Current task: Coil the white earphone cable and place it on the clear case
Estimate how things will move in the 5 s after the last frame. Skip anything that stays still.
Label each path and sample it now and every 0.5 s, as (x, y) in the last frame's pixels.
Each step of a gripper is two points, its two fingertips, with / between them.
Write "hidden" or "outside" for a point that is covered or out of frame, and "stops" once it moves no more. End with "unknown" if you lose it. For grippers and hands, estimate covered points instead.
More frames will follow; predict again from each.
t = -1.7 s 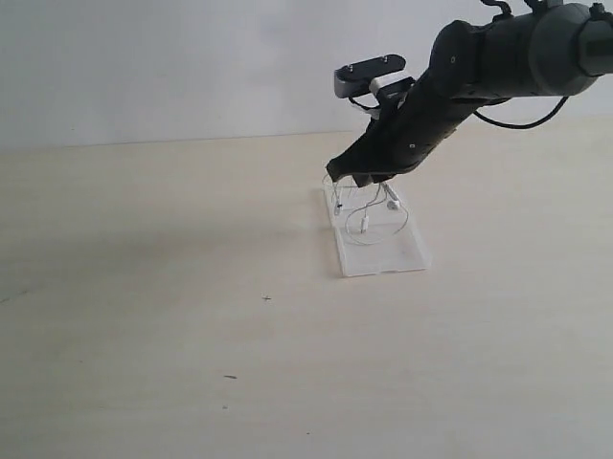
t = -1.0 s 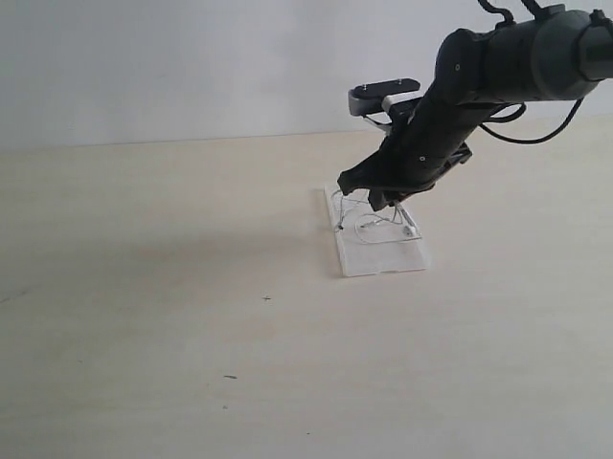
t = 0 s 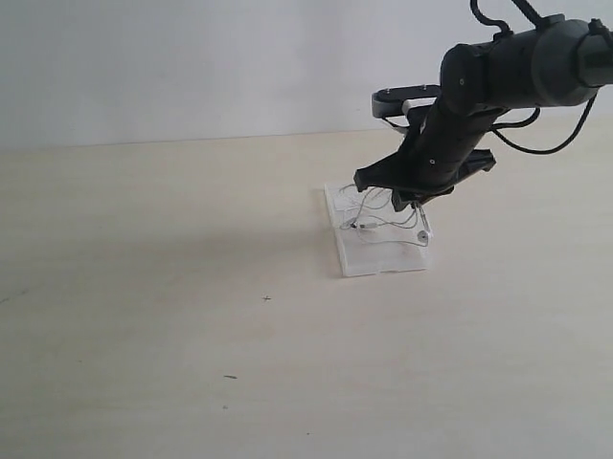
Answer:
robot's right gripper: (394, 206)/(409, 204) (399, 208)/(414, 206) (384, 206)/(399, 205) (370, 223)/(414, 218) (364, 200)/(408, 196) (371, 128)/(415, 124) (429, 98)/(429, 98) (579, 107)/(580, 107) outside outside outside

